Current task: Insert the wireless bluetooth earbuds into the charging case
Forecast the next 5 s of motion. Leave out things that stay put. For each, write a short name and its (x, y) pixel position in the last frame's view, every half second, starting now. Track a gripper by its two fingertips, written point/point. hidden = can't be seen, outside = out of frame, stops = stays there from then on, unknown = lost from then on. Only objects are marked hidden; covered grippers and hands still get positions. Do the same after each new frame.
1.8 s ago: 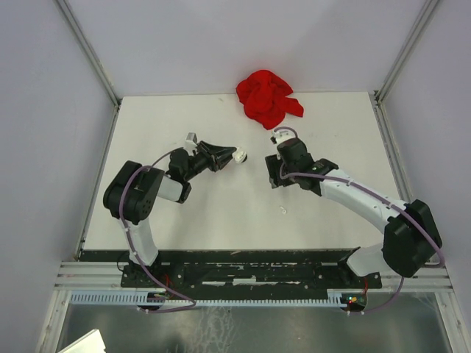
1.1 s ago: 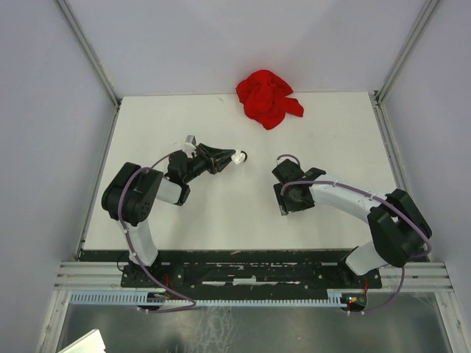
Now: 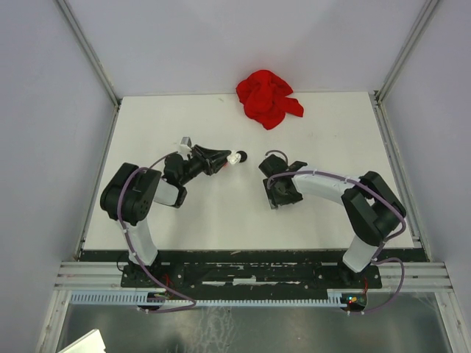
white earbud: hidden (268, 200) (267, 196) (267, 196) (267, 196) (267, 196) hidden hidden hidden (242, 152) (255, 178)
robot's left gripper: (231, 155)/(230, 152) (225, 155)/(225, 153) (225, 155)/(224, 152) (225, 155)/(224, 152) (225, 155)/(224, 153) (225, 155)/(224, 153) (225, 157)/(224, 154) (226, 157)/(226, 155) (237, 156)/(236, 153) (241, 154)/(240, 151) (241, 154)/(240, 151)
robot's right gripper: (276, 207)/(292, 202) (267, 200)/(283, 195) (264, 195)/(277, 191) (263, 194)/(271, 190) (263, 193)/(268, 191) (263, 193)/(267, 191) (264, 192)/(267, 191) (255, 162)/(258, 161) (245, 153)/(247, 152) (242, 146)/(243, 146) (243, 148)/(243, 148)

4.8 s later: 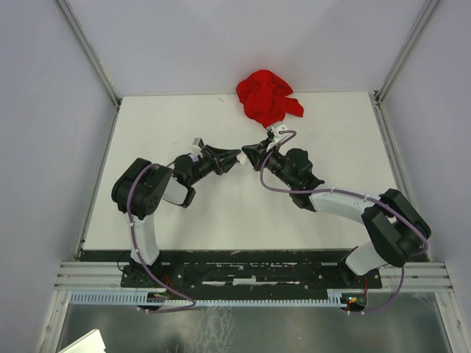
white charging case: (242, 157) (242, 157) (240, 156) (237, 156) (235, 158) (235, 169) (235, 172) stops
white earbud: (243, 152) (270, 212) (288, 250) (292, 252) (294, 254) (294, 254) (294, 254) hidden hidden hidden hidden
robot's left gripper: (241, 154)/(241, 151) (241, 153)/(240, 150) (235, 153)/(234, 150) (233, 154)/(232, 151) (232, 154)/(231, 152) (233, 167)/(233, 164) (232, 168)/(232, 166) stops
robot's right gripper: (243, 147)/(243, 147) (243, 149)/(243, 149) (256, 160)/(260, 158) (267, 171)/(274, 169) (286, 205)/(294, 204) (293, 234)/(302, 233) (292, 251)/(302, 249) (293, 251)/(303, 250) (289, 253)/(299, 252) (288, 255)/(297, 254) (291, 255)/(295, 254)

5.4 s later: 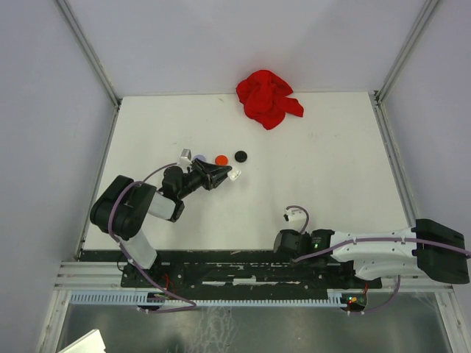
white charging case: (234, 174) (234, 174) (235, 174) (234, 173) (233, 170) (232, 168) (231, 166) (229, 166) (227, 166) stops
robot's left gripper: (231, 170)/(231, 168) (231, 170)/(231, 168) (231, 170)/(231, 168) (231, 169)/(231, 166) (230, 167)/(229, 164) (228, 163)/(228, 161) (228, 162)/(227, 160) (223, 163)/(223, 160) stops
robot's right gripper: (291, 256)/(294, 255) (289, 255)/(293, 254) (284, 238)/(287, 237) (273, 213)/(276, 212) (263, 194)/(266, 193) (262, 187)/(266, 186) (258, 188)/(267, 185) (250, 184)/(259, 182) (249, 187)/(258, 185) (252, 194)/(260, 191) (255, 177)/(265, 175)

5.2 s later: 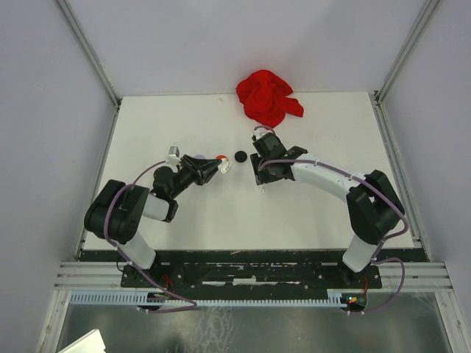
white charging case: (224, 166) (224, 166) (224, 166) (224, 166) (224, 166) (226, 166) (235, 167) (244, 168) stops
white earbud: (263, 190) (263, 190) (263, 190) (263, 190) (263, 190) hidden hidden (247, 162) stops
robot's left gripper: (221, 163)/(221, 161) (221, 163)/(221, 161) (221, 163)/(221, 161) (221, 163)/(220, 161) (221, 163)/(220, 161) (221, 164)/(221, 162) (234, 163)/(233, 160) (243, 165)/(243, 163) stops
robot's right gripper: (257, 181)/(267, 178) (258, 188)/(268, 186) (257, 189)/(267, 186) (259, 187)/(264, 186) (261, 186)/(264, 185) (260, 167)/(263, 166) (252, 161)/(254, 159) (247, 160)/(249, 158) (244, 165)/(246, 162) stops

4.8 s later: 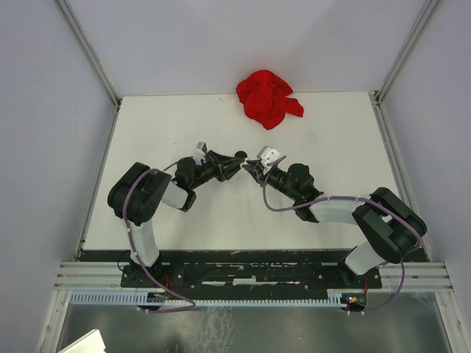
white charging case: (245, 166) (245, 165) (245, 164) (242, 156) (241, 155) (241, 158) hidden hidden hidden hidden (250, 179)
robot's left gripper: (245, 163)/(245, 160) (245, 162)/(244, 160) (245, 162)/(244, 159) (238, 153)/(238, 151) (238, 155)/(237, 152) (239, 158)/(238, 155) (239, 157)/(239, 154) (239, 163)/(238, 160) (244, 165)/(244, 162) (246, 173)/(247, 170) (244, 179)/(248, 170)
robot's right gripper: (243, 165)/(245, 162) (244, 165)/(246, 163) (242, 168)/(249, 160) (254, 157)/(271, 145) (246, 173)/(266, 159) (238, 165)/(258, 152) (242, 163)/(262, 149) (249, 163)/(269, 150) (269, 156)/(294, 149) (274, 158)/(300, 151) (276, 159)/(302, 153)

